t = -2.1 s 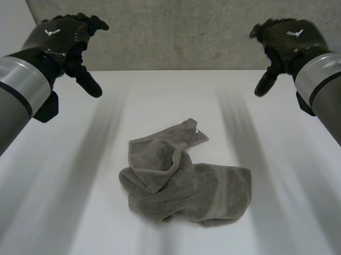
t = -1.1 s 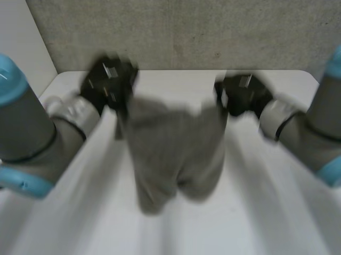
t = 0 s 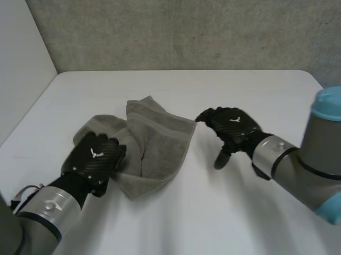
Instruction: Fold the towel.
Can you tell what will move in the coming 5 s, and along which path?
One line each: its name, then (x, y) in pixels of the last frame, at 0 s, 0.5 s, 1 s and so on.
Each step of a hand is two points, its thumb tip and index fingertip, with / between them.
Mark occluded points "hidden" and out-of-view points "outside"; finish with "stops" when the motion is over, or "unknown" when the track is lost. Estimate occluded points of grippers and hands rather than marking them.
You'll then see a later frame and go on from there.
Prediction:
gray towel: (140, 147) (148, 129) (158, 104) (171, 120) (184, 137) (184, 140) (181, 133) (172, 108) (182, 97) (179, 72) (181, 124)
left robot hand: (99, 193)/(121, 160) (87, 141)/(105, 114) (88, 97)/(101, 76) (96, 131)/(106, 113) (97, 165)/(108, 143) (92, 174)/(106, 142) (76, 159)/(94, 122) (39, 108)/(60, 78) (72, 127)/(87, 110) outside (90, 152)/(100, 129)
right robot hand: (218, 167)/(197, 120) (190, 136)/(171, 101) (220, 77)/(208, 55) (238, 136)/(224, 115) (258, 163)/(244, 143) (270, 159)/(259, 143) (290, 133)/(281, 117) (327, 81)/(319, 64) (316, 123)/(301, 110) outside (275, 156)/(257, 135)

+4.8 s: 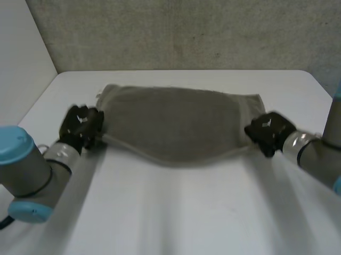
left robot hand: (92, 147)/(101, 130) (86, 158)/(99, 126) (85, 167)/(102, 127) (93, 168)/(110, 129) (99, 165)/(113, 131) (103, 160)/(113, 130) (106, 160)/(117, 130) (107, 163)/(120, 129) (105, 163)/(120, 129) (105, 167)/(120, 133) (105, 167)/(117, 141)
right robot hand: (268, 155)/(248, 134) (284, 157)/(269, 137) (292, 158)/(278, 137) (292, 159)/(277, 138) (291, 161)/(277, 140) stops

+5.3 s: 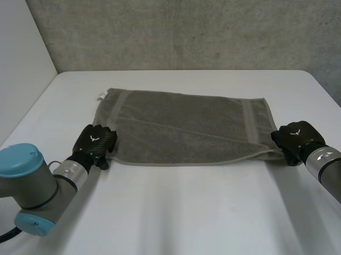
gray towel: (183, 127) (183, 127) (183, 127) (183, 127) (183, 127) (183, 128) (184, 128) (185, 126) (187, 122) (190, 129) (197, 150)
left robot hand: (105, 167)/(112, 149) (102, 156)/(107, 138) (101, 149)/(109, 121) (104, 154)/(116, 118) (108, 161)/(123, 126) (109, 161)/(123, 130) (108, 155)/(120, 130) (105, 151)/(116, 131) (99, 152)/(111, 134) (97, 149)/(110, 131) (101, 142)/(115, 123)
right robot hand: (291, 164)/(277, 142) (291, 164)/(277, 142) (291, 164)/(277, 142) (291, 164)/(277, 142) (291, 164)/(277, 142) (291, 164)/(277, 142) (291, 164)/(277, 143) (293, 162)/(278, 140) (298, 155)/(282, 133) (300, 150)/(283, 129) (299, 147)/(280, 130)

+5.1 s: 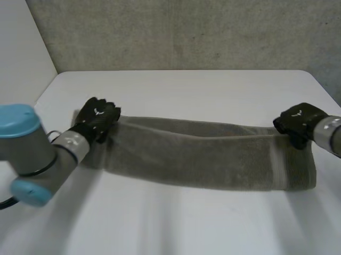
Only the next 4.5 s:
gray towel: (198, 154) (198, 137) (194, 142) (192, 142) (190, 142) (188, 142) (188, 143) (189, 143) (178, 145) (173, 146)
left robot hand: (102, 140)/(116, 121) (114, 125)/(127, 100) (108, 118)/(125, 78) (109, 127)/(121, 82) (109, 136)/(118, 87) (109, 145)/(115, 92) (120, 146)/(127, 94) (130, 146)/(140, 97) (120, 126)/(126, 71) (136, 144)/(143, 93)
right robot hand: (298, 147)/(279, 131) (281, 118)/(271, 98) (299, 111)/(287, 68) (257, 117)/(244, 80) (215, 123)/(201, 93) (173, 129)/(157, 105) (209, 147)/(193, 123) (244, 164)/(228, 140) (183, 141)/(165, 109) (184, 154)/(168, 114)

